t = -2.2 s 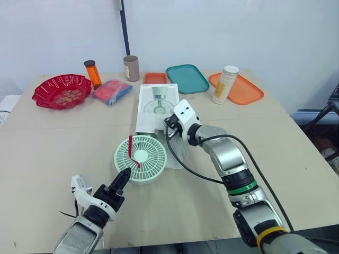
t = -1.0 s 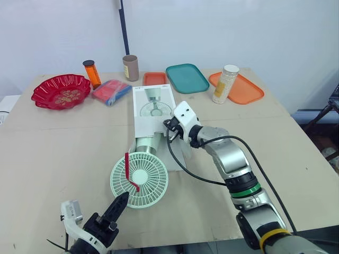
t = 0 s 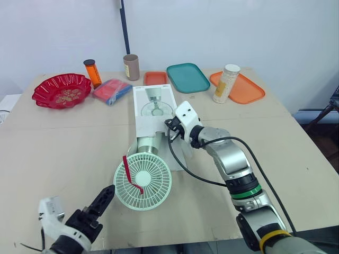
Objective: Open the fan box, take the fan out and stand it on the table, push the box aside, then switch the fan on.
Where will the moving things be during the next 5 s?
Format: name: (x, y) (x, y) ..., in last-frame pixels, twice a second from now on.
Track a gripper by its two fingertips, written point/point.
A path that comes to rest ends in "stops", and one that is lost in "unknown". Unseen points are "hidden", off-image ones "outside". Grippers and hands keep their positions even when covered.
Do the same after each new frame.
left gripper: (113, 185)/(115, 186) (77, 187)/(79, 188) (62, 173)/(79, 186) (77, 169)/(91, 190) (92, 167)/(102, 191) (102, 158)/(109, 185) (118, 153)/(120, 179) (123, 156)/(124, 178) (130, 160)/(128, 178) (139, 165)/(132, 180) (138, 162)/(133, 175)
right gripper: (166, 120)/(164, 122) (165, 120)/(164, 122) (167, 122)/(165, 124) (181, 128)/(181, 146) (196, 134)/(199, 167) (201, 135)/(206, 168) (200, 136)/(203, 167) (194, 140)/(197, 173) (190, 141)/(194, 175) (189, 141)/(192, 174) (189, 136)/(191, 169)

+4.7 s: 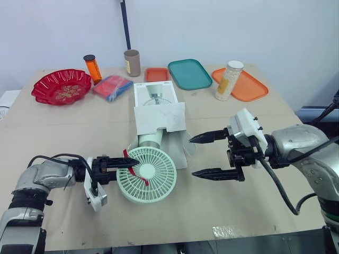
mint green desk fan: (147, 166) (145, 167) (144, 169) (143, 179) (133, 185) (105, 169) (78, 158) (52, 147) (36, 137) (41, 130) (41, 128)
left gripper: (140, 162)/(135, 175) (137, 162)/(132, 176) (134, 162)/(129, 177) (133, 167)/(126, 185) (121, 169)/(114, 198) (98, 158)/(99, 184) (63, 152)/(73, 171) (27, 146)/(47, 158) (6, 139)/(32, 146) (15, 133)/(40, 137) (18, 131)/(42, 136)
right gripper: (189, 141)/(191, 174) (189, 134)/(191, 166) (190, 127)/(191, 159) (193, 119)/(192, 148) (195, 116)/(193, 144) (191, 119)/(191, 146) (178, 116)/(178, 146) (163, 114)/(164, 146) (149, 111)/(150, 144) (140, 109)/(138, 142) (134, 104)/(130, 136)

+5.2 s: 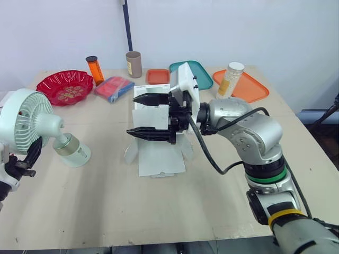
mint green desk fan: (41, 128) (38, 131) (35, 134) stops
left gripper: (18, 131)/(42, 137) (10, 135)/(51, 145) (10, 143)/(53, 152) (5, 139)/(48, 148) (1, 136)/(43, 145) (1, 136)/(43, 144) (0, 135)/(38, 143) (0, 130)/(31, 135) (0, 126)/(14, 129) (0, 144)/(12, 147) (9, 170)/(38, 179)
right gripper: (132, 99)/(126, 131) (130, 99)/(124, 131) (128, 100)/(122, 132) (127, 100)/(121, 133) (126, 101)/(120, 134) (125, 102)/(119, 134) (125, 102)/(118, 135) (122, 103)/(116, 136) (122, 103)/(116, 136) (121, 105)/(117, 137) (131, 108)/(125, 139)

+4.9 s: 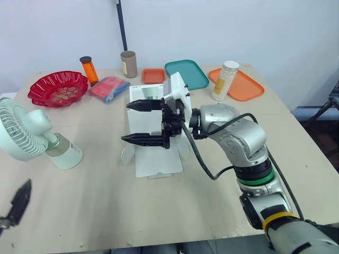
white cardboard fan box: (155, 125) (155, 125) (155, 125) (155, 125) (155, 125) (158, 126) (174, 133) (203, 141) (241, 147) (269, 149) (273, 145)
left gripper: (0, 172)/(30, 179) (46, 164)/(71, 178) (92, 156)/(112, 176) (103, 148)/(122, 167) (109, 148)/(127, 167) (111, 146)/(128, 165) (118, 139)/(135, 157) (135, 136)/(150, 155) (152, 141)/(164, 163) (157, 144)/(168, 167) (157, 145)/(168, 168)
right gripper: (126, 106)/(121, 138) (153, 117)/(143, 143) (180, 129)/(165, 149) (183, 126)/(167, 142) (176, 128)/(168, 133) (183, 123)/(179, 127) (203, 129)/(200, 131) (234, 141)/(232, 143) (275, 153)/(273, 156) (302, 159)/(299, 162) (305, 155)/(299, 159)

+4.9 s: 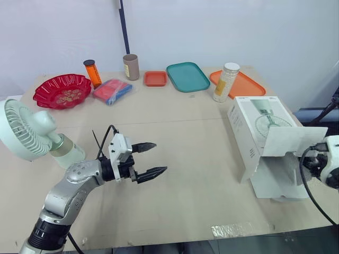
mint green desk fan: (35, 133) (35, 133) (35, 133) (35, 133) (35, 133) (35, 133) (35, 133) (35, 133) (35, 133) (38, 130) (40, 128)
left gripper: (157, 145)/(167, 167) (157, 147)/(168, 169) (154, 149)/(165, 171) (127, 156)/(145, 175) (77, 179)/(108, 185) (41, 165)/(76, 165) (5, 150)/(44, 146) (7, 146)/(45, 142) (7, 138)/(46, 134) (12, 139)/(41, 134) (15, 138)/(40, 133)
right gripper: (302, 156)/(299, 159) (319, 151)/(298, 159) (293, 144)/(268, 166) (199, 125)/(190, 154) (173, 134)/(172, 166) (164, 133)/(162, 163) (156, 131)/(153, 161) (136, 119)/(130, 149) (128, 116)/(120, 143) stops

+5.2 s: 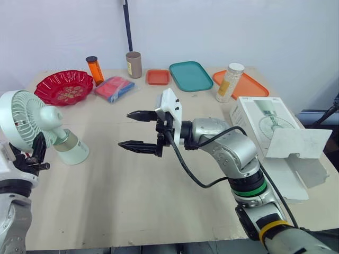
mint green desk fan: (41, 127) (62, 115) (86, 118) (106, 120) (108, 120) (110, 120) (111, 121) (111, 121) (111, 121) (112, 121) (115, 121)
left gripper: (15, 137)/(41, 132) (36, 126)/(63, 122) (62, 127)/(87, 124) (83, 127)/(106, 126) (85, 127)/(108, 126) (87, 128)/(110, 127) (88, 128)/(112, 127) (88, 128)/(112, 127) (88, 128)/(112, 127) (59, 125)/(89, 124) (11, 119)/(50, 119)
right gripper: (126, 116)/(118, 144) (132, 116)/(123, 143) (134, 120)/(124, 145) (136, 123)/(125, 145) (133, 123)/(123, 141) (130, 122)/(121, 137) (127, 122)/(119, 134) (126, 124)/(120, 132) (126, 125)/(121, 131) stops

